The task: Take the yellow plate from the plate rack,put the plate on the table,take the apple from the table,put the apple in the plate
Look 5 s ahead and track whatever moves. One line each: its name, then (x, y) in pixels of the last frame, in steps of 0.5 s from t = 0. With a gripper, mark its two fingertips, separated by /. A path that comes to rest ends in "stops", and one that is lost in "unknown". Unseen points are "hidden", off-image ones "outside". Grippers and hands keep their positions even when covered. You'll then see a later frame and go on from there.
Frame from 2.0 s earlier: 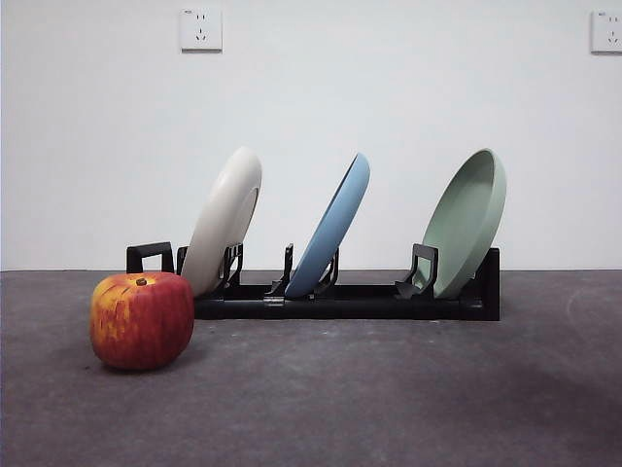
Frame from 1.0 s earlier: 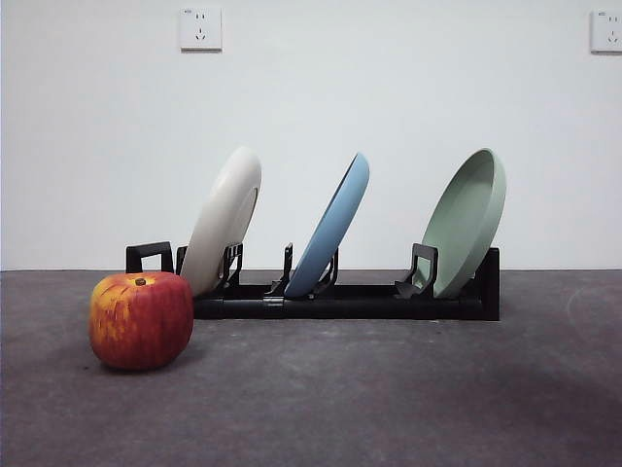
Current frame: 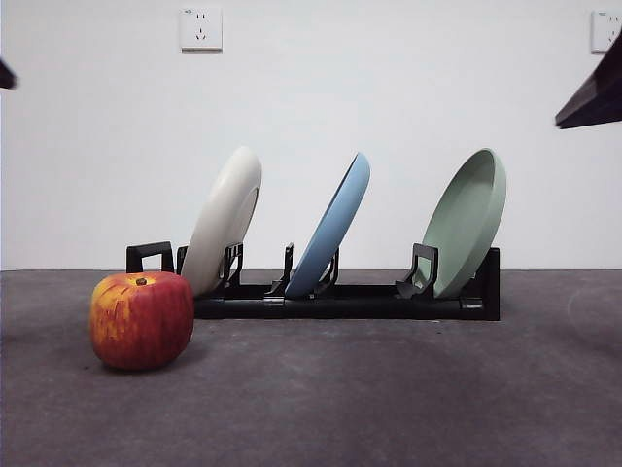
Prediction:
cream white plate: (222, 222) (222, 222) (222, 222) (222, 222) (220, 219) (222, 127) (340, 147) (387, 290) (393, 351) stops
left gripper: (14, 88)/(17, 81) (98, 91)/(118, 70) (181, 104)/(206, 80) (214, 167)/(243, 153) (237, 160)/(250, 158) (266, 54)/(276, 58) (412, 96)/(422, 101) (471, 272)/(481, 281) (469, 371)/(488, 384) (439, 310)/(493, 331) (370, 108)/(414, 107)
right gripper: (555, 121)/(560, 127) (530, 102)/(559, 132) (520, 96)/(559, 134) (521, 97)/(560, 135) (522, 98)/(561, 135) (517, 48)/(556, 84) outside outside outside outside outside

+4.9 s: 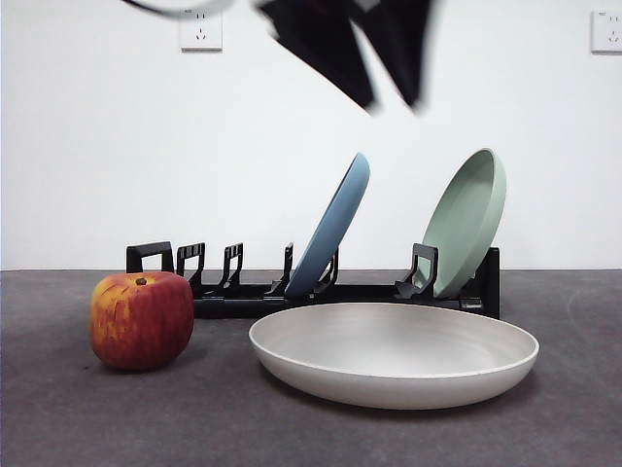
red and yellow apple: (142, 320) (142, 320) (142, 320) (142, 320) (140, 321) (151, 299) (276, 118) (349, 209) (396, 288) (392, 315) (396, 318)
right gripper: outside outside (263, 0)/(305, 34) (125, 170)/(215, 189) (81, 309)/(180, 295) (92, 310)/(185, 289) (221, 119)/(306, 119) (296, 213)/(380, 204) (344, 296)/(429, 279) (339, 324)/(426, 306) (332, 323)/(427, 304)

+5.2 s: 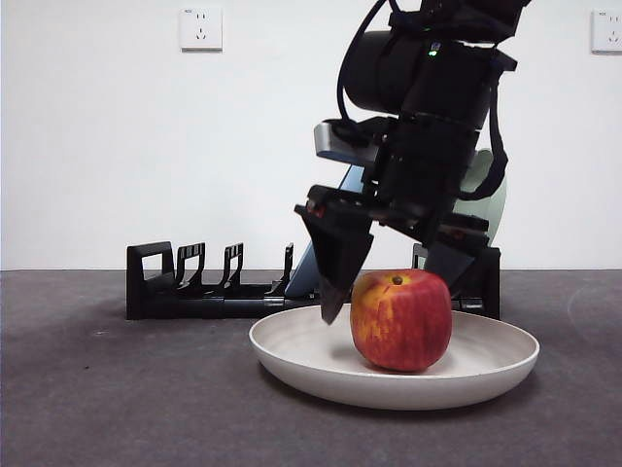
left gripper: outside outside outside outside (102, 156)/(110, 147) (85, 184)/(93, 173) (81, 180)/(89, 169) outside outside outside outside
right gripper: (328, 323)/(428, 303) (334, 188)/(410, 202) (394, 64)/(424, 76) (470, 72)/(478, 79) (517, 170)/(524, 179) (540, 197)/(547, 206) (540, 197)/(547, 206) (540, 197)/(547, 206) (540, 197)/(547, 206) (549, 189)/(556, 199) (561, 179)/(568, 189)

